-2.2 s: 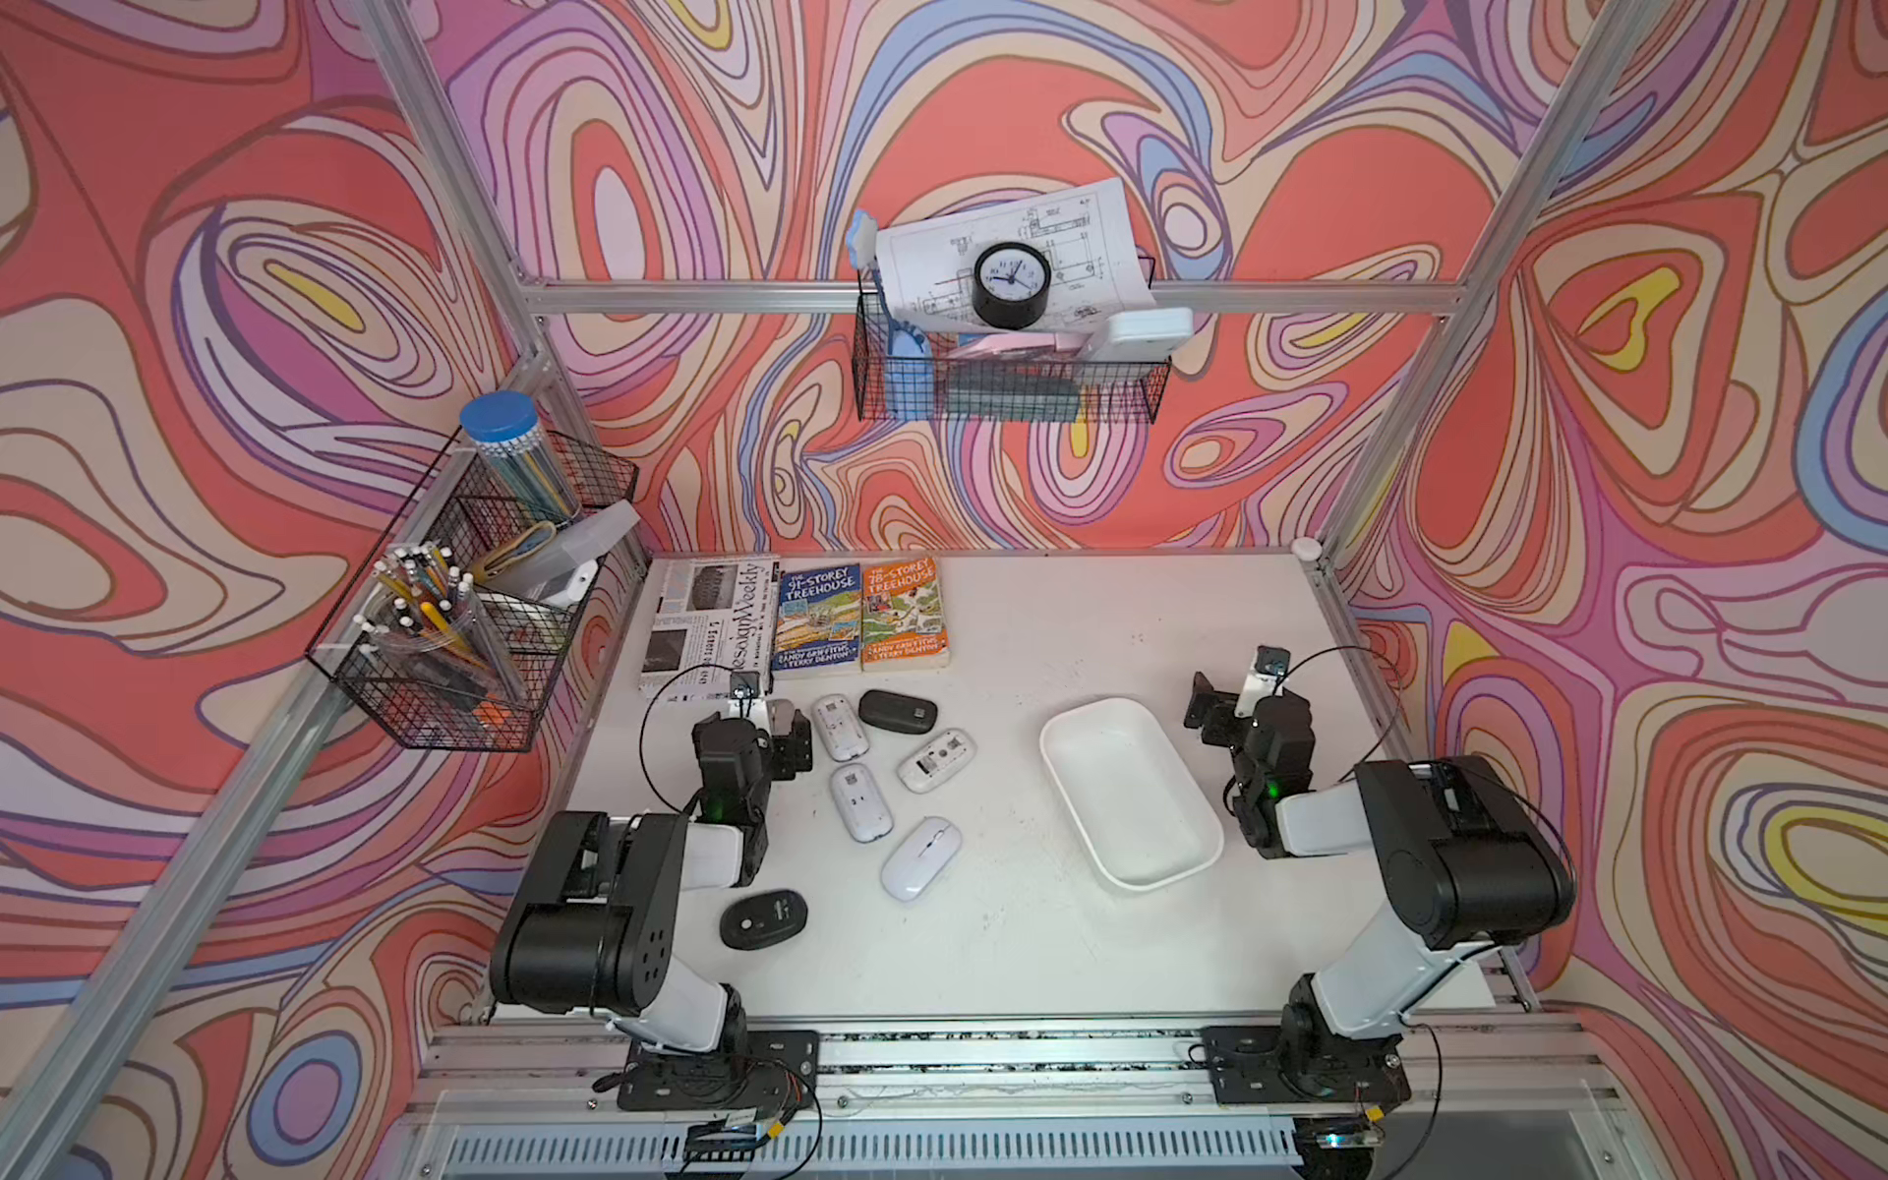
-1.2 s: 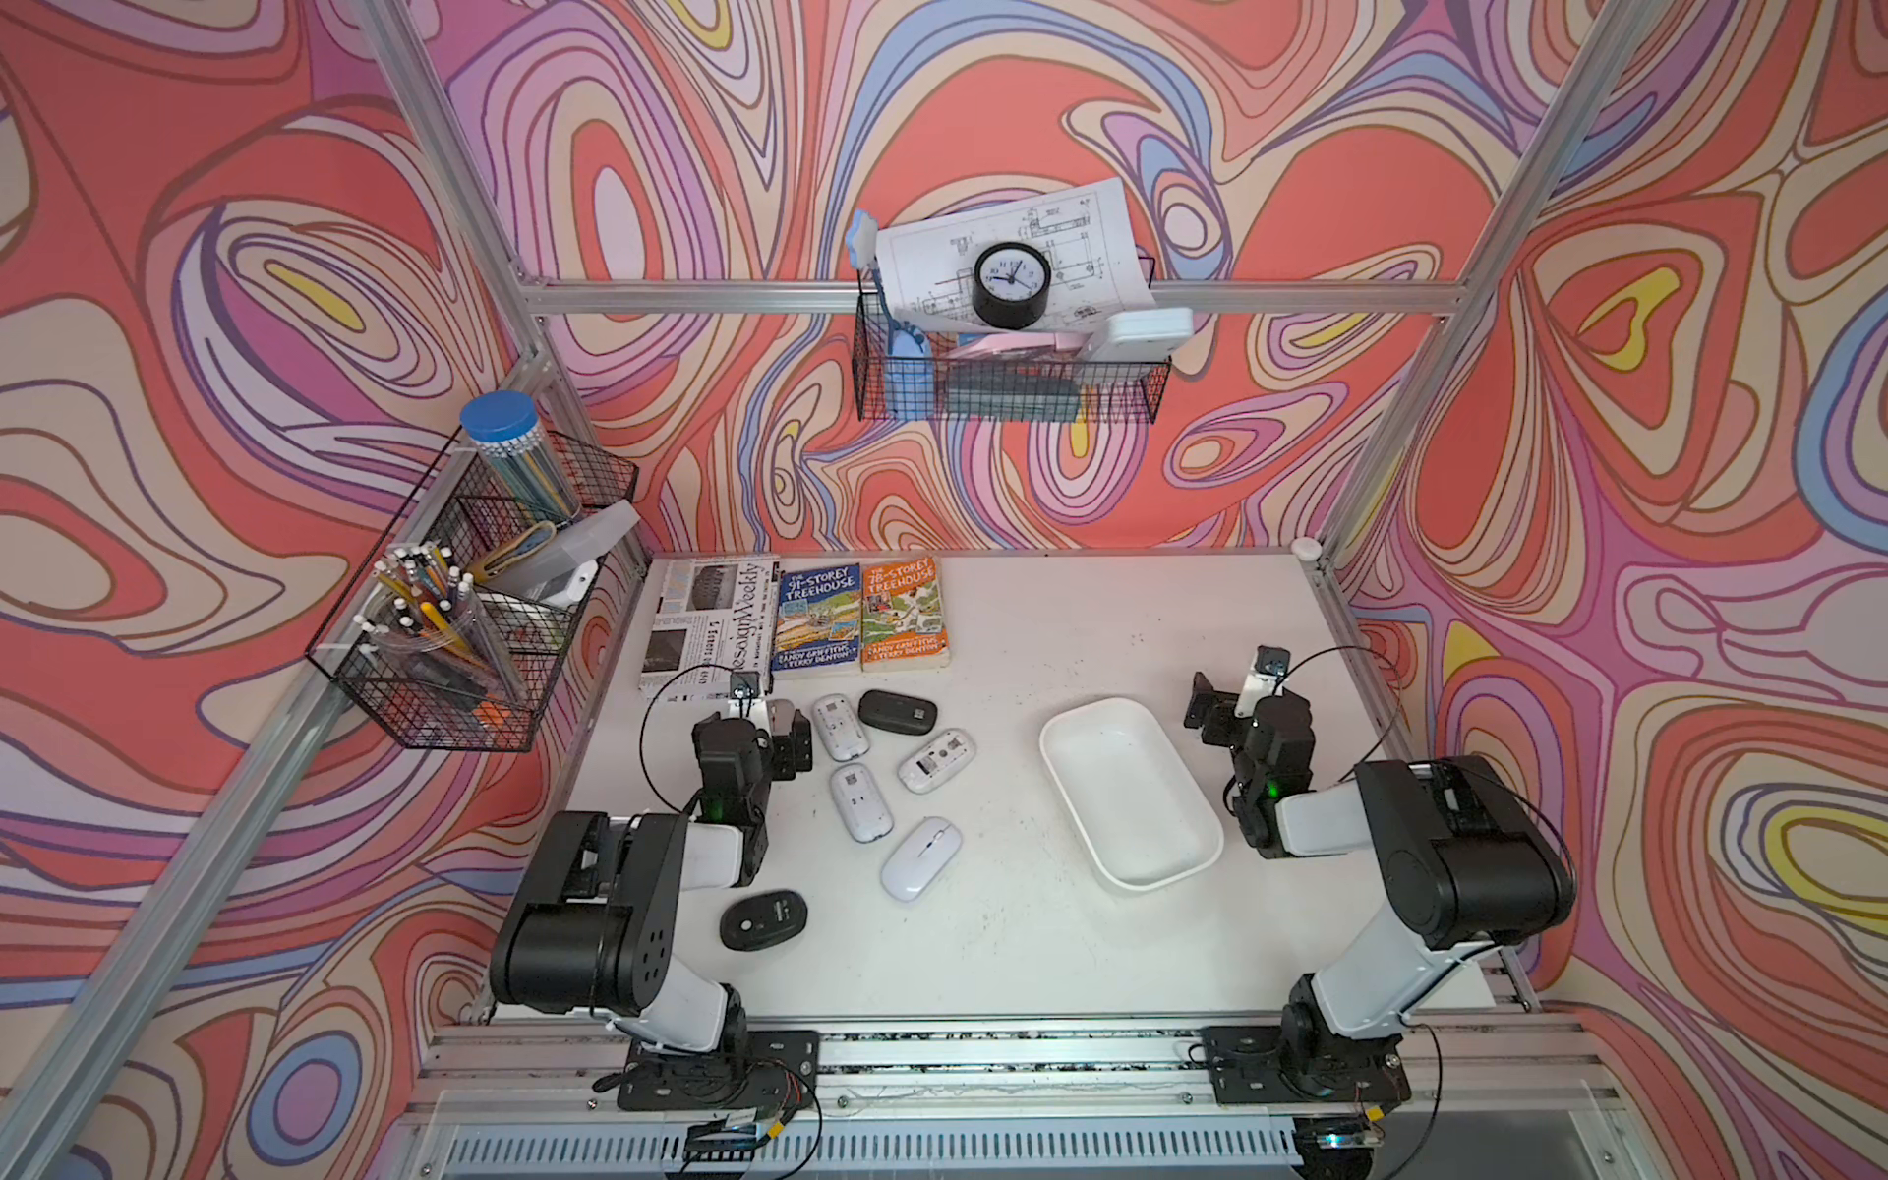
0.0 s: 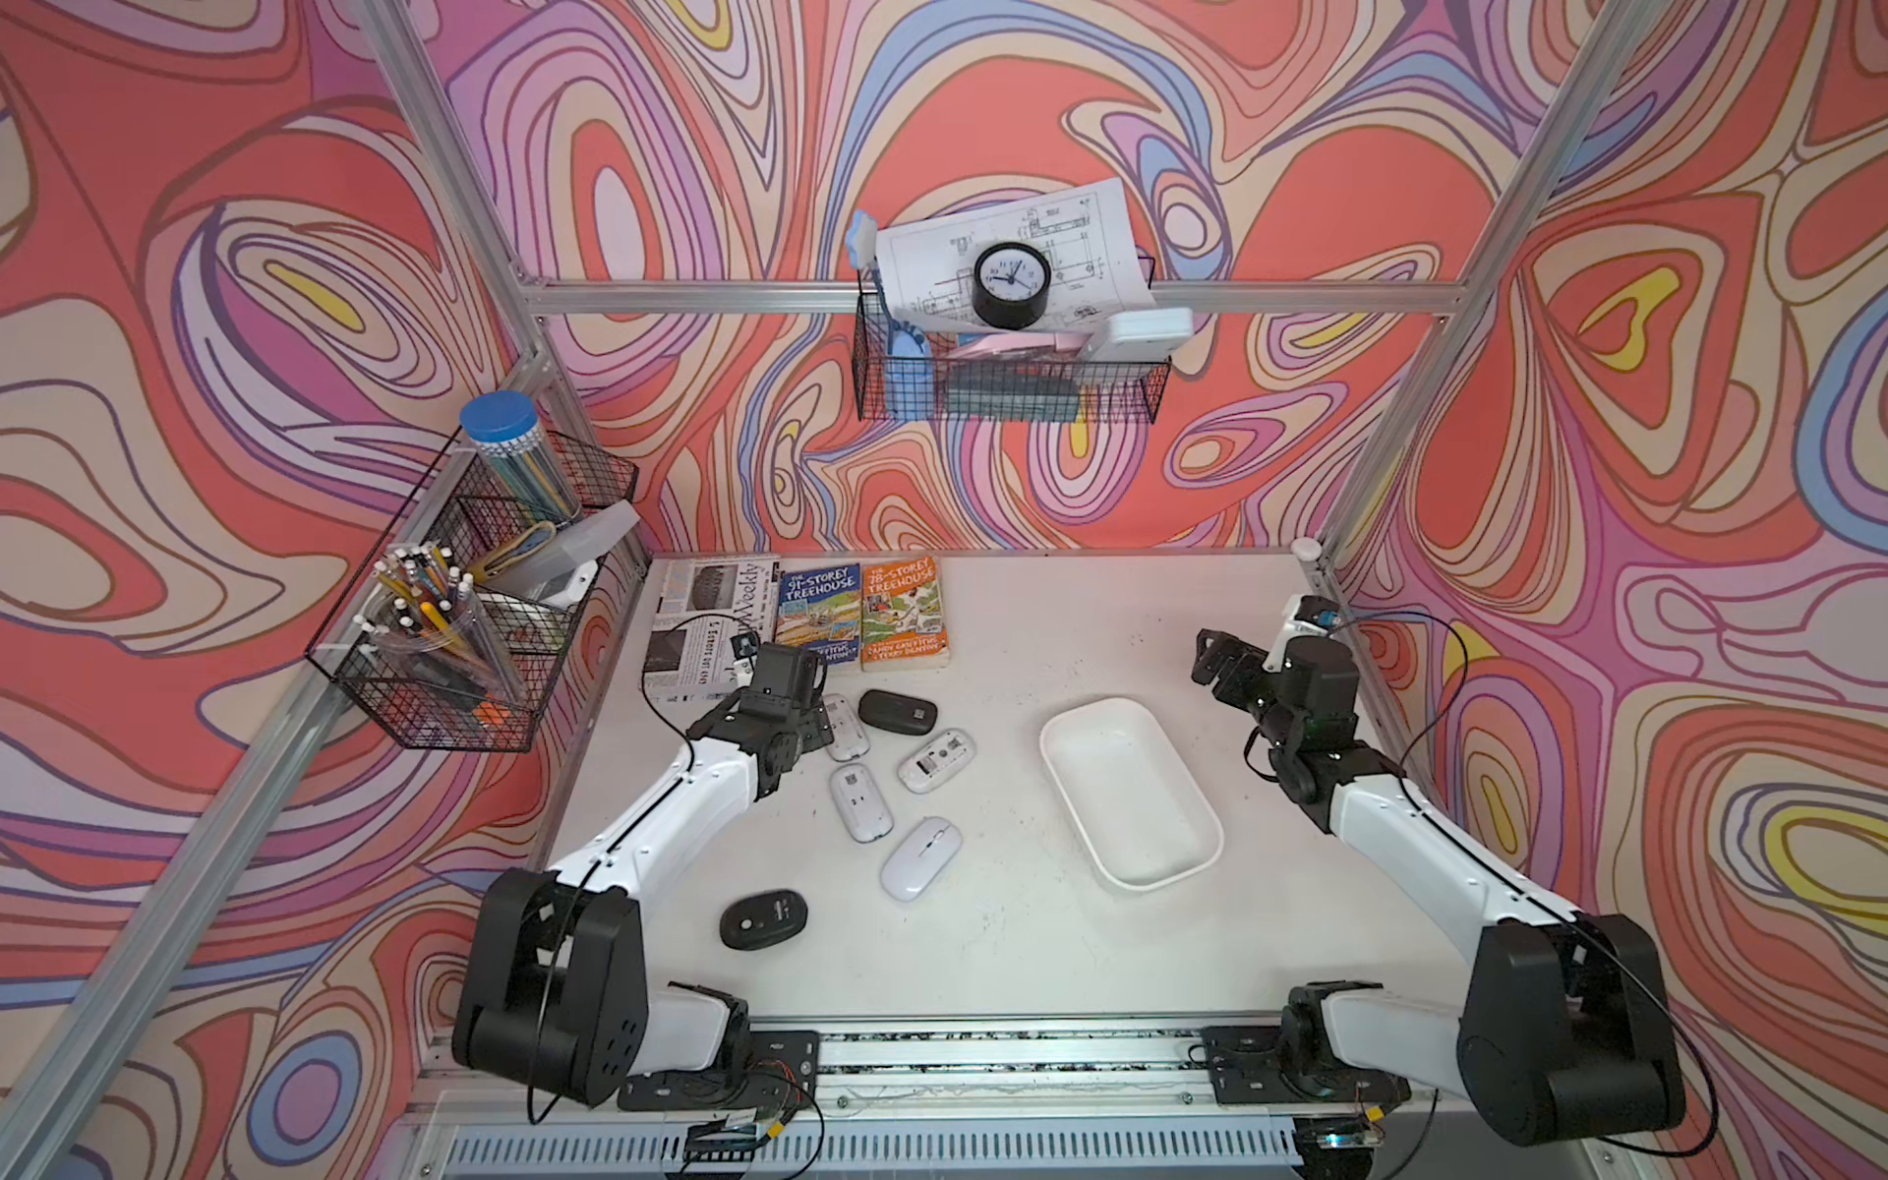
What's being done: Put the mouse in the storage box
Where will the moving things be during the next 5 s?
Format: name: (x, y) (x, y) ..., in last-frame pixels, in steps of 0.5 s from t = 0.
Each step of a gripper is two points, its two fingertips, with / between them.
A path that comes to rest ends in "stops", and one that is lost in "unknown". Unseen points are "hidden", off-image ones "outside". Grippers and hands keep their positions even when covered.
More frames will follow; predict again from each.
silver mouse: hidden (776, 740) (776, 740) (776, 740) (784, 735) (914, 729) (1030, 726) (1030, 726) (1030, 726) (1028, 726) (1067, 736)
robot's left gripper: (741, 735)/(805, 715) (743, 743)/(806, 720) (750, 730)/(804, 711) (761, 744)/(800, 730) (771, 742)/(805, 728) (915, 699)/(950, 699) (1013, 741)/(1044, 763) (1016, 737)/(1047, 759) (1013, 737)/(1045, 759) (1006, 734)/(1046, 762) (938, 721)/(1000, 754)
robot's right gripper: (1203, 636)/(1267, 662) (1196, 645)/(1257, 669) (1192, 648)/(1252, 672) (1189, 650)/(1249, 674) (1188, 650)/(1247, 674) (1168, 648)/(1215, 669) (1092, 669)/(1119, 683) (1052, 699)/(1075, 713) (1012, 715)/(1030, 724) (1011, 712)/(1022, 717) (1095, 695)/(1108, 702)

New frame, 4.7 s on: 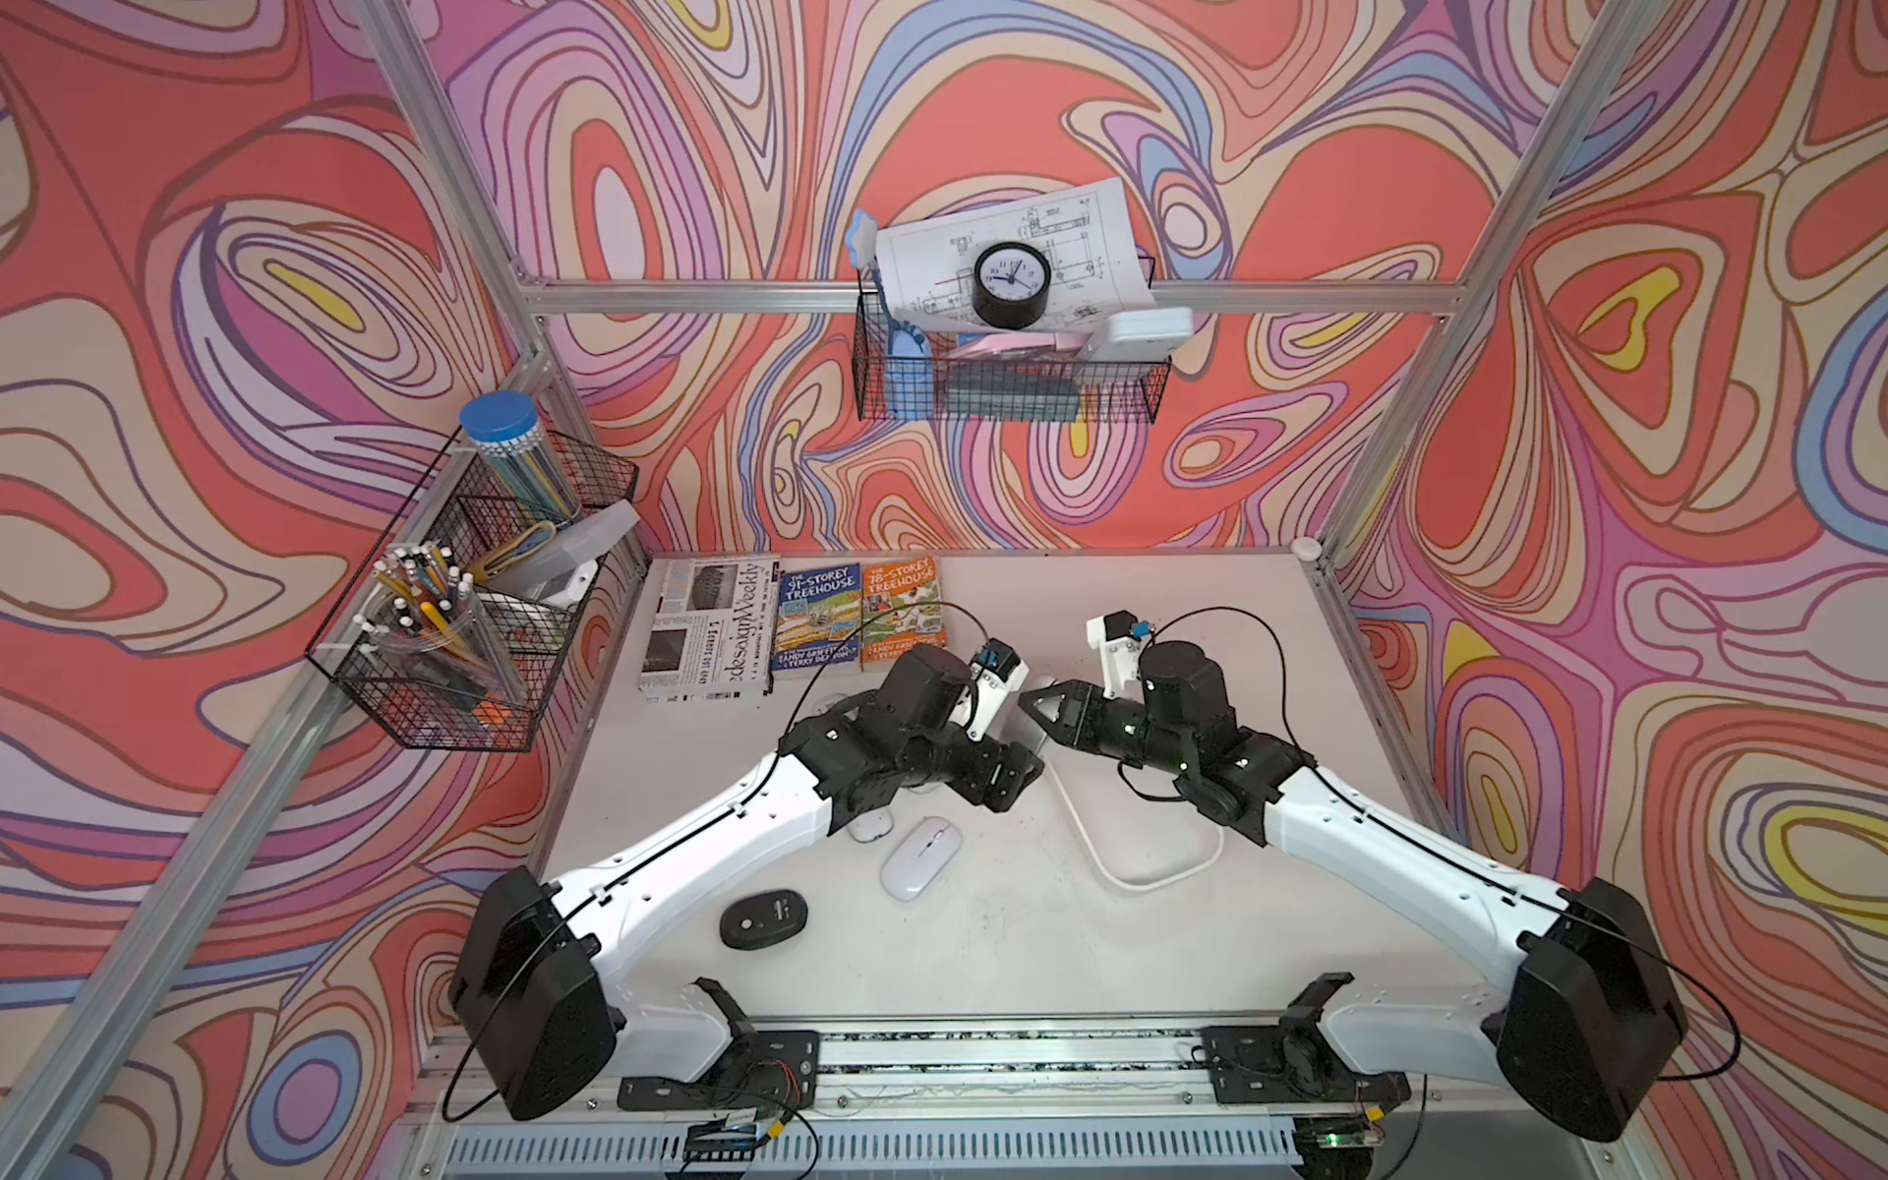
white storage box: (1130, 794) (1130, 794) (1127, 773) (1127, 737) (1135, 735) stops
silver mouse: (1027, 726) (1094, 743) (1103, 720) (1097, 690) (1102, 699) stops
light grey mouse: (858, 802) (858, 802) (858, 802) (858, 802) (858, 802) (858, 802) (858, 802) (858, 802) (858, 802) (865, 794) (901, 752)
robot's left gripper: (989, 734)/(1041, 769) (911, 728)/(977, 755) (891, 753)/(957, 774) (879, 759)/(945, 773) (865, 762)/(932, 768) (860, 763)/(926, 766) (851, 765)/(918, 765) (839, 782)/(897, 771) (840, 805)/(893, 793) (843, 821)/(883, 812) (862, 802)/(898, 795)
robot's right gripper: (1026, 699)/(1038, 703) (1101, 712)/(1115, 720) (1113, 692)/(1127, 700) (1109, 664)/(1120, 674) (1095, 676)/(1124, 701) (1103, 668)/(1149, 706) (1109, 673)/(1158, 712) (1107, 648)/(1159, 680) (1104, 655)/(1157, 684) stops

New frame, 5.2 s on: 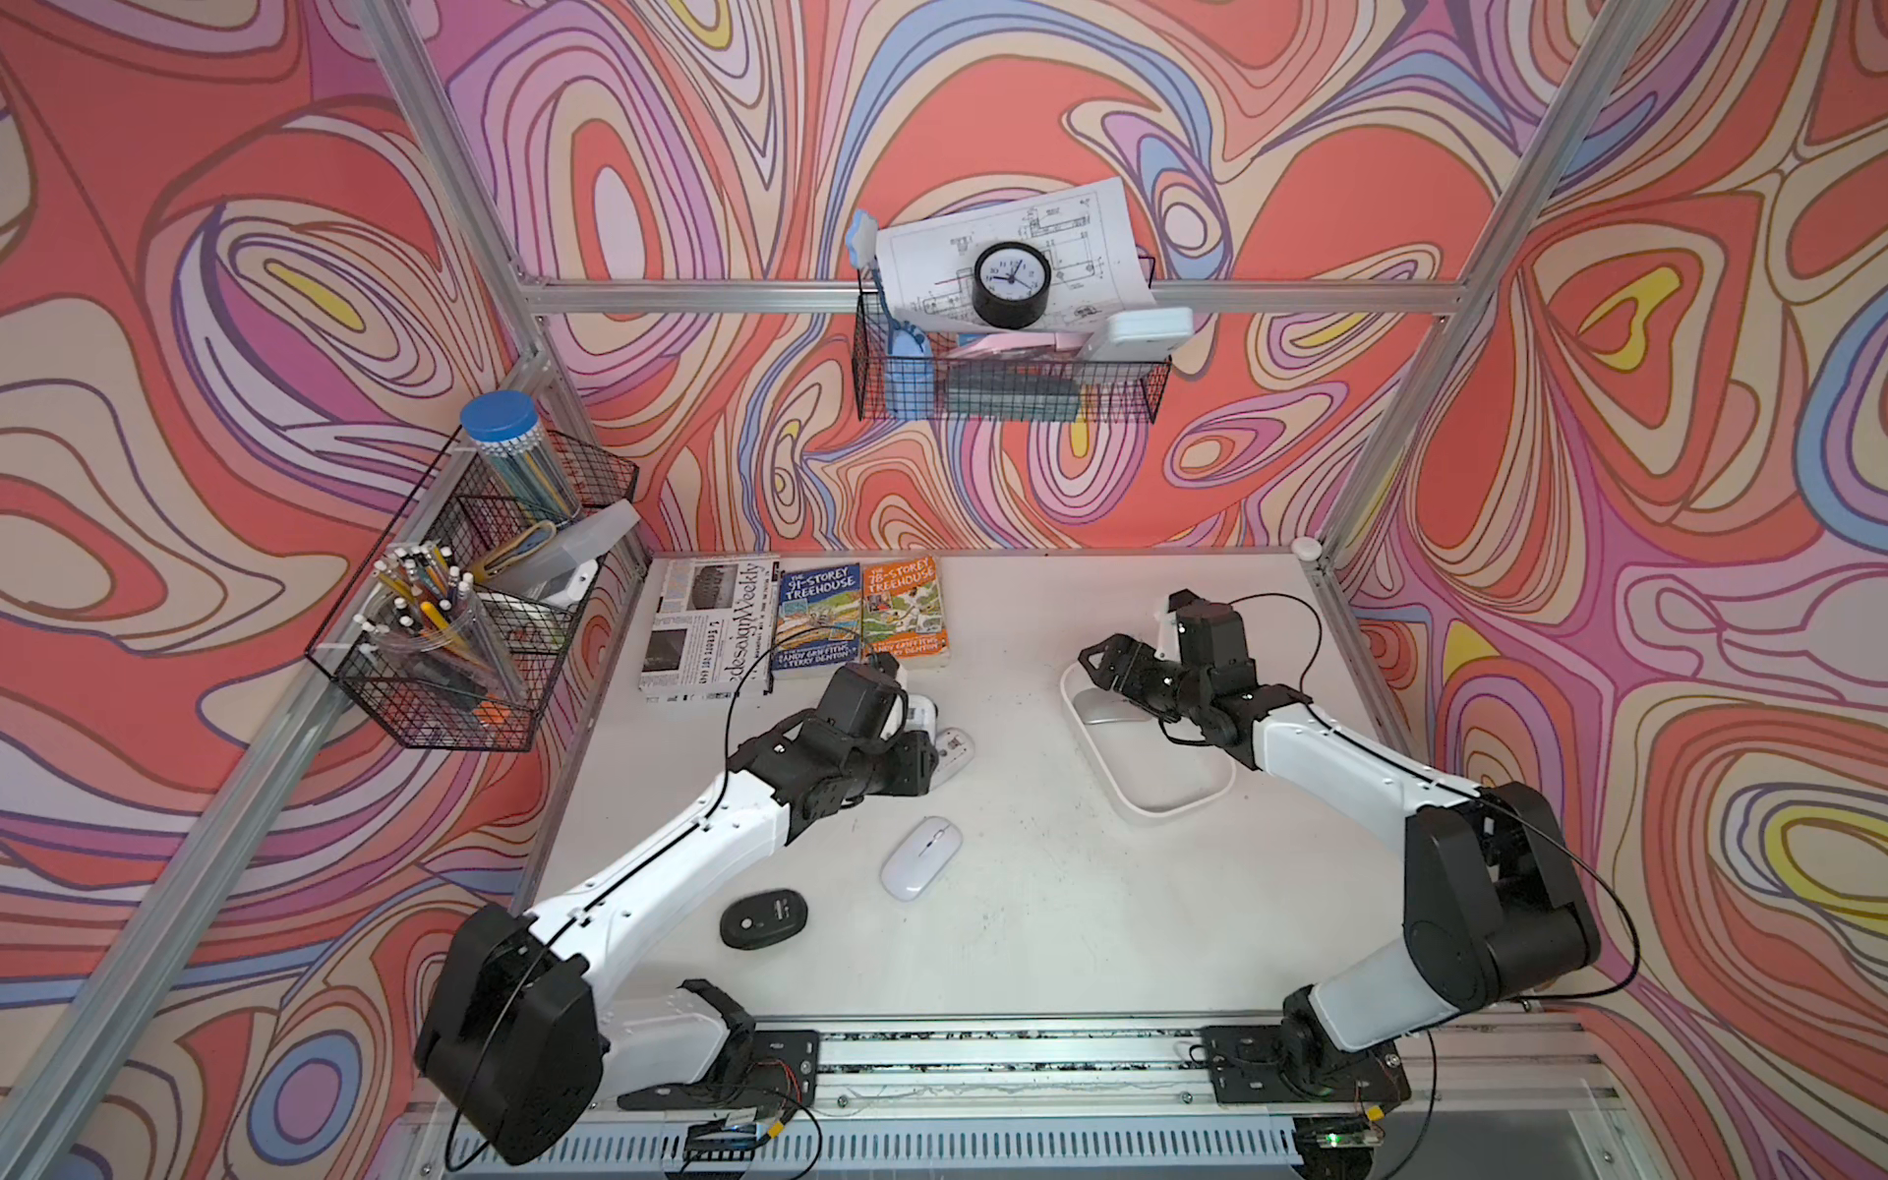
white storage box: (1148, 735) (1148, 735) (1148, 735) (1148, 735) (1148, 735) (1148, 735) (1147, 735) (1140, 734) (1112, 719) (1097, 704) (1097, 702)
silver mouse: (1112, 705) hidden hidden hidden hidden (1112, 705) (1112, 705) hidden hidden hidden (1077, 676)
light grey mouse: (915, 735) (965, 723) (965, 723) (966, 722) (968, 720) hidden hidden hidden hidden hidden hidden
robot's left gripper: (902, 759)/(938, 760) (956, 742)/(987, 758) (956, 745)/(988, 760) (955, 743)/(987, 758) (932, 734)/(990, 757) (861, 737)/(929, 743) (855, 740)/(923, 745) stops
robot's right gripper: (1082, 657)/(1124, 681) (1005, 668)/(1038, 666) (975, 692)/(1003, 687) (954, 720)/(967, 717) (974, 693)/(988, 687) (1102, 654)/(1120, 647) (1116, 696)/(1133, 687) (1068, 700)/(1083, 692) (1043, 651)/(1059, 644) (1051, 642)/(1066, 634) (1074, 683)/(1087, 670)

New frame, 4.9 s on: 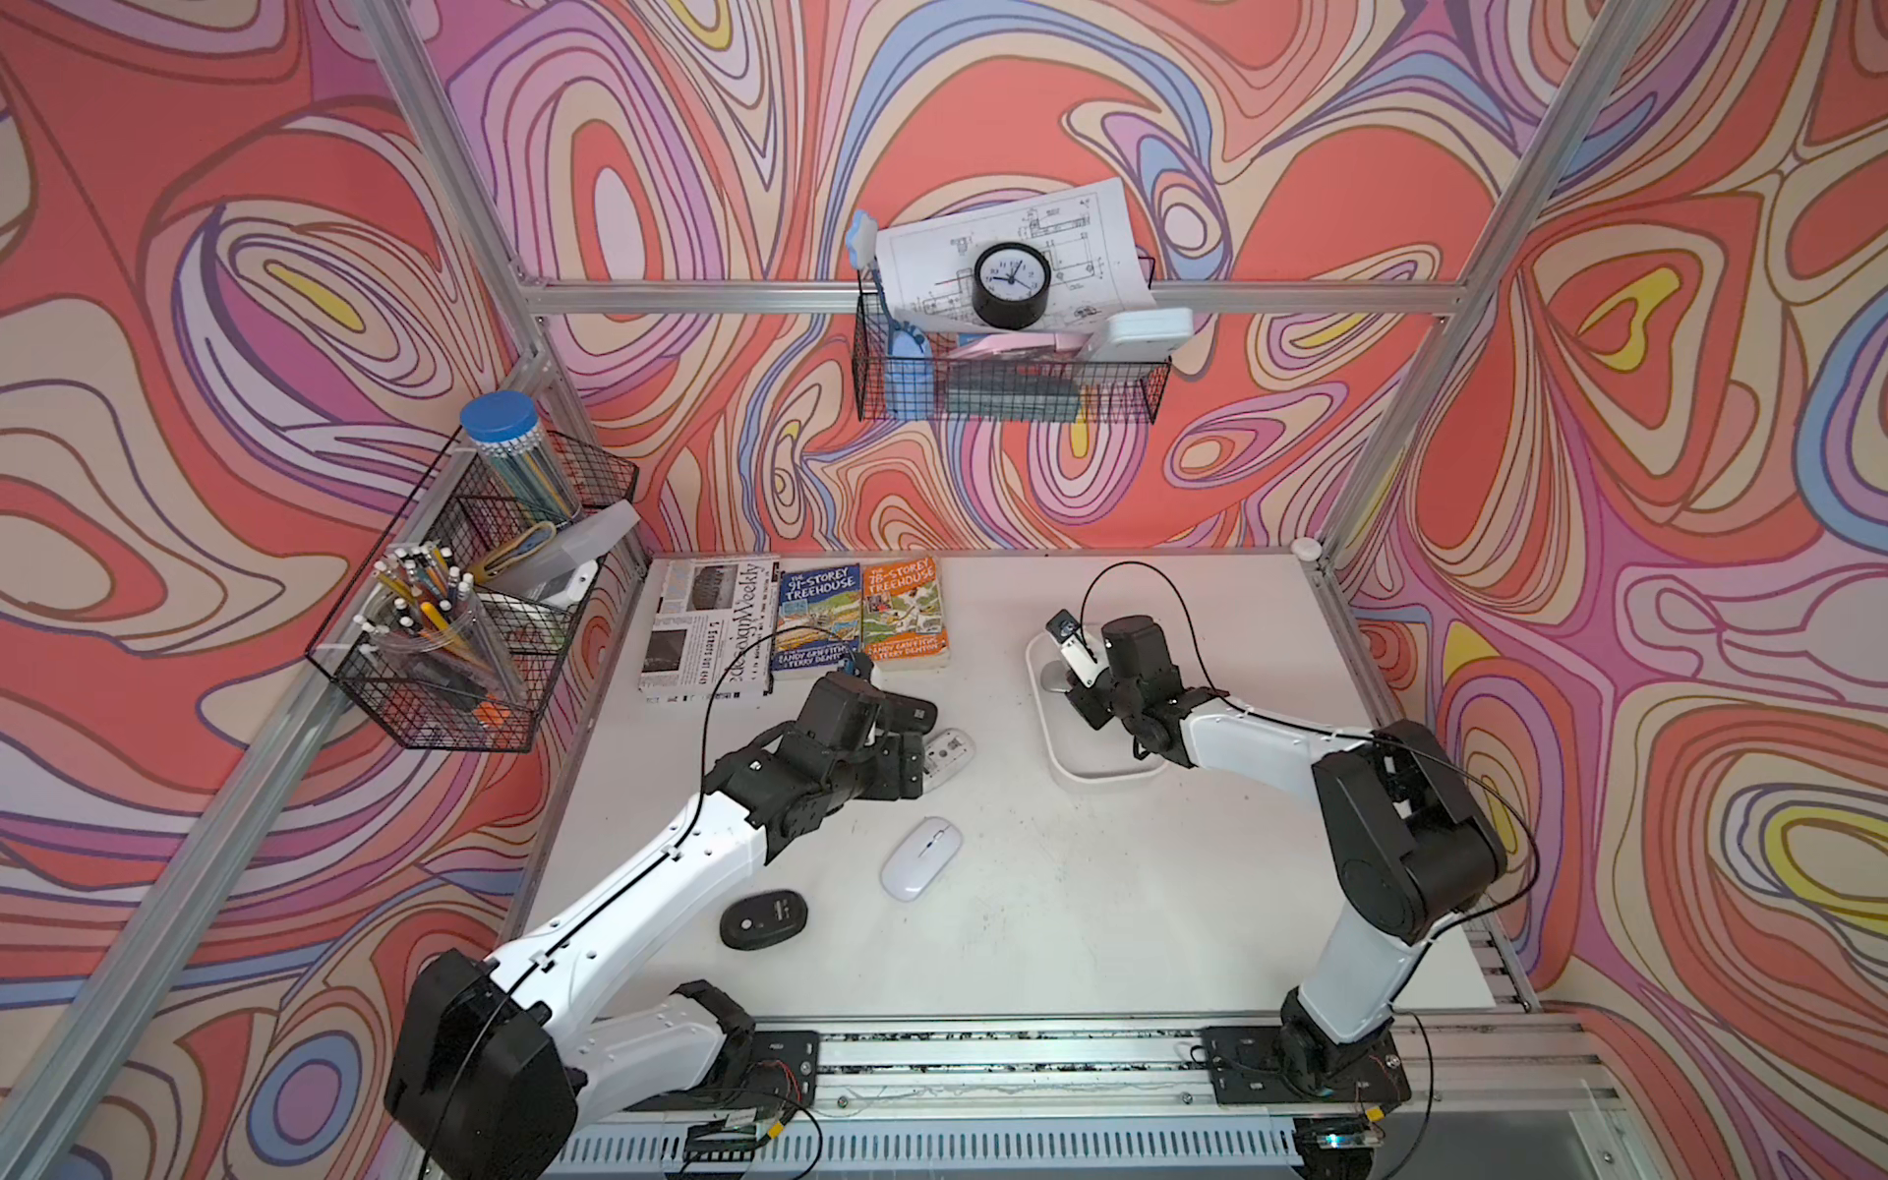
white mouse: hidden hidden hidden hidden hidden (838, 726) (838, 726) (845, 728) (950, 696) (978, 701) (988, 703)
robot's left gripper: (855, 753)/(922, 754) (854, 759)/(920, 758) (845, 763)/(909, 753) (831, 760)/(892, 740) (829, 752)/(879, 736) (826, 747)/(875, 734) (830, 745)/(867, 736) (835, 750)/(869, 740) (943, 717)/(978, 724) (970, 725)/(1004, 740) (971, 725)/(1005, 740)
robot's right gripper: (1072, 675)/(1085, 663) (1072, 697)/(1088, 676) (1057, 727)/(1083, 686) (1061, 672)/(1111, 637) (1055, 669)/(1109, 640) (1058, 675)/(1113, 648) (1059, 679)/(1112, 652) (1054, 669)/(1107, 647) (1042, 629)/(1089, 625) (983, 658)/(1013, 665) (965, 687)/(985, 694)

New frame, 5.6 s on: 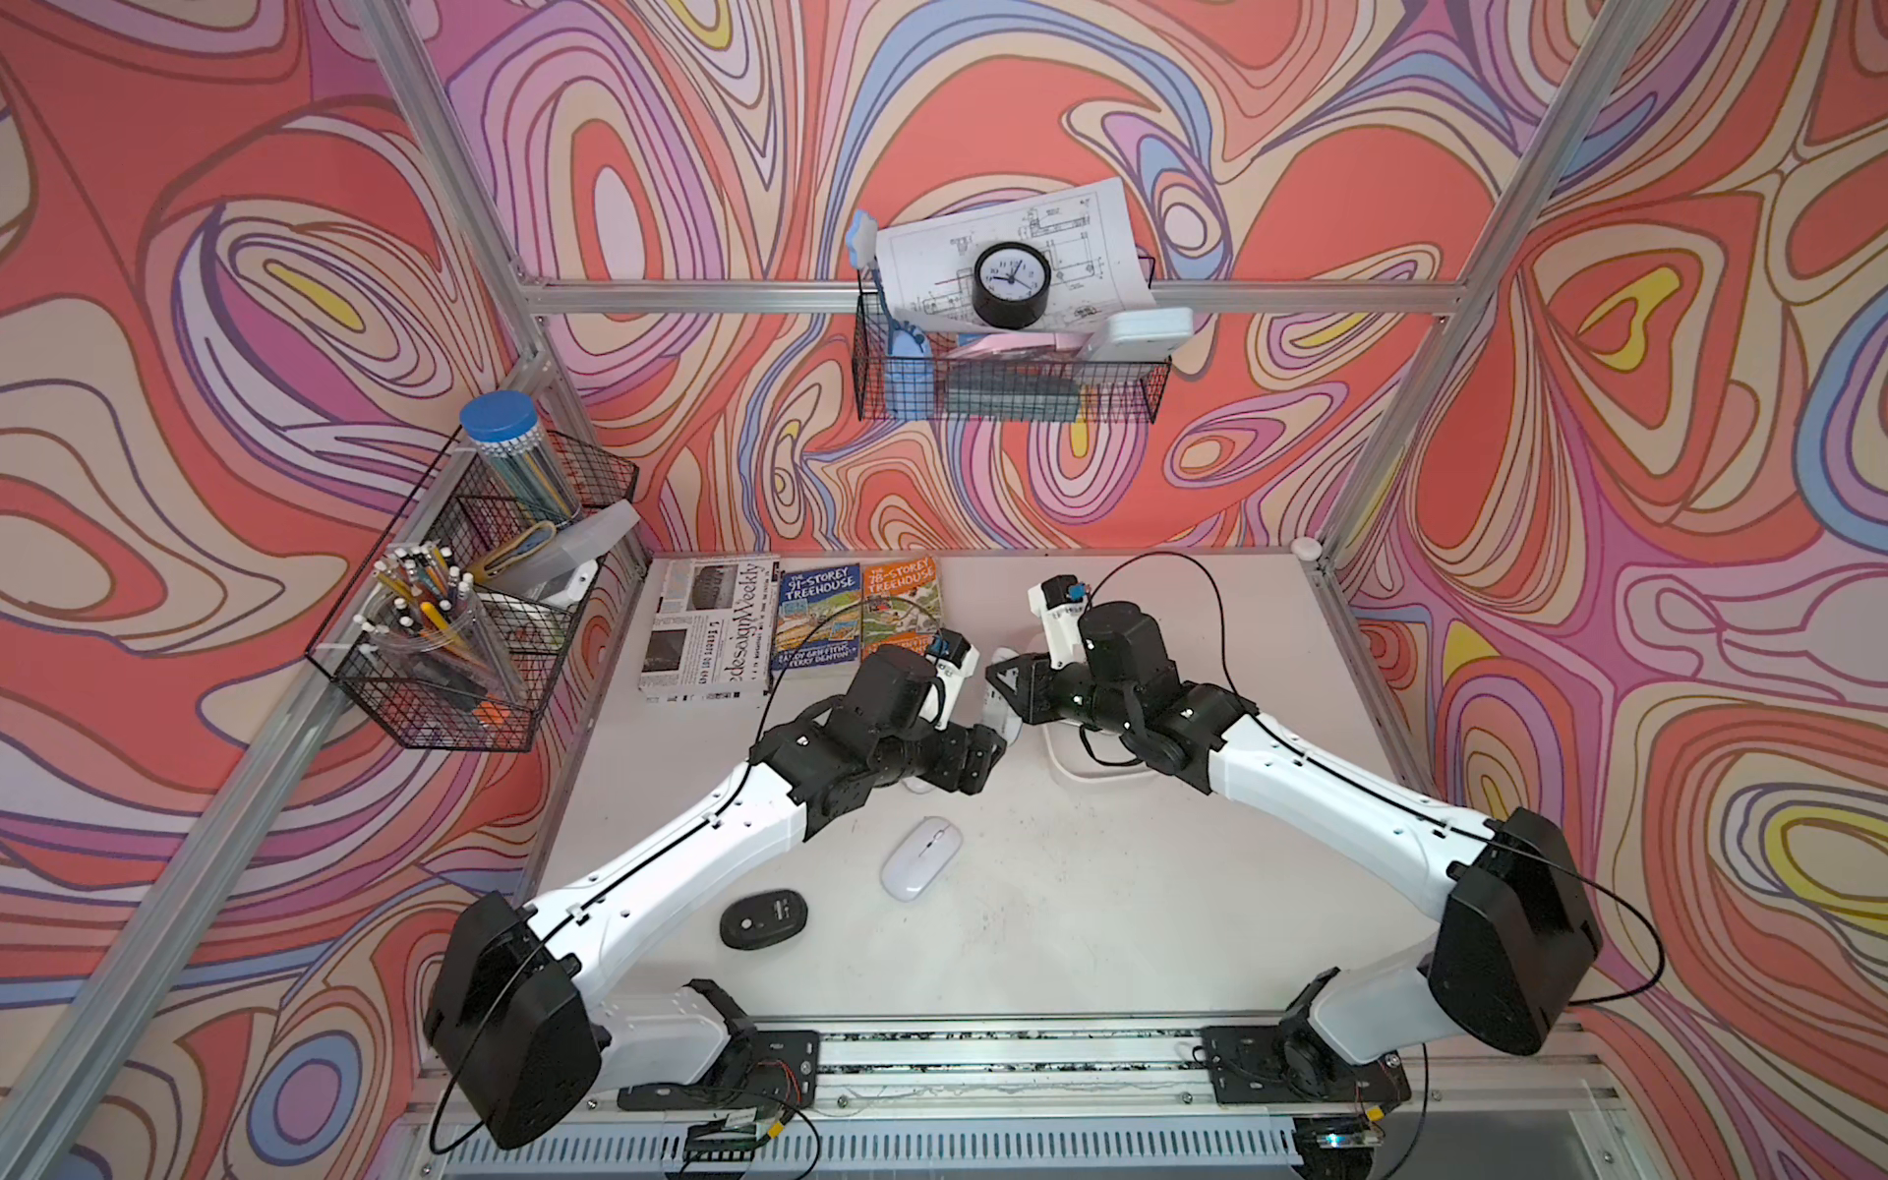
white mouse: (1000, 705) hidden hidden hidden hidden hidden (1097, 737) stops
robot's left gripper: (949, 725)/(1004, 747) (895, 736)/(954, 748) (890, 735)/(950, 745) (890, 736)/(950, 746) (892, 740)/(952, 750) (889, 738)/(950, 746) (894, 740)/(954, 736) (898, 721)/(951, 707) (889, 727)/(938, 708) stops
robot's right gripper: (992, 672)/(1008, 670) (1074, 716)/(1091, 707) (1069, 709)/(1085, 699) (1068, 699)/(1082, 688) (1080, 714)/(1103, 691) (1055, 708)/(1095, 672) stops

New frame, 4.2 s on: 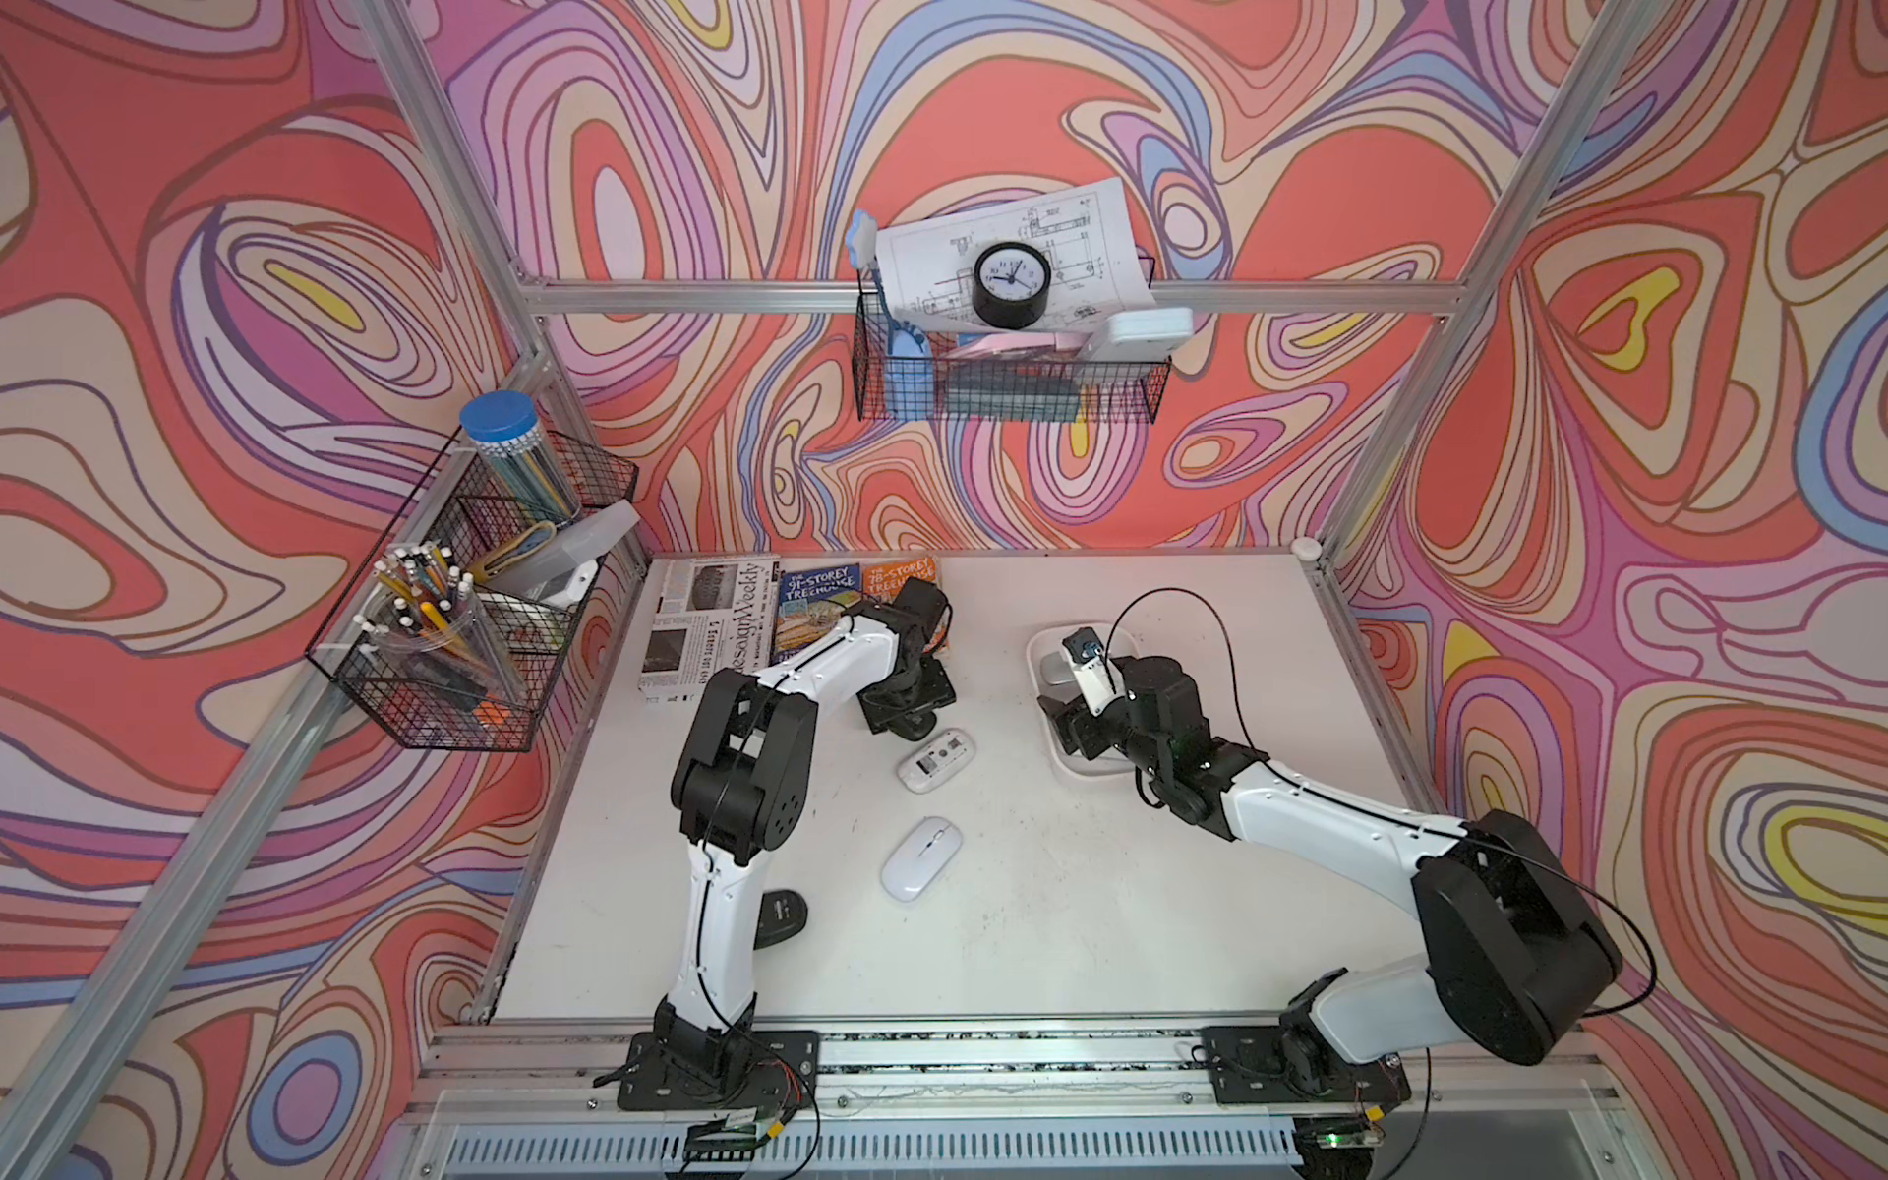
slim black mouse: (897, 711) (900, 714) (902, 714) (933, 687) (967, 684) (979, 696) (979, 699) (1054, 655) (1077, 656) stops
robot's left gripper: (892, 724)/(939, 704) (894, 723)/(932, 709) (895, 729)/(925, 720) (915, 675)/(947, 671) (968, 705)/(1000, 717) (969, 712)/(1001, 725) (967, 715)/(1000, 728) (932, 714)/(994, 734) (910, 735)/(973, 751) stops
robot's right gripper: (1044, 699)/(1093, 666) (1044, 700)/(1093, 668) (1043, 702)/(1091, 670) (1042, 660)/(1090, 638) (1010, 660)/(1041, 653) (975, 676)/(997, 677) (967, 679)/(977, 680) (1039, 630)/(1052, 629) (1077, 644)/(1093, 638) (1093, 615)/(1107, 608) (1087, 626)/(1102, 617)

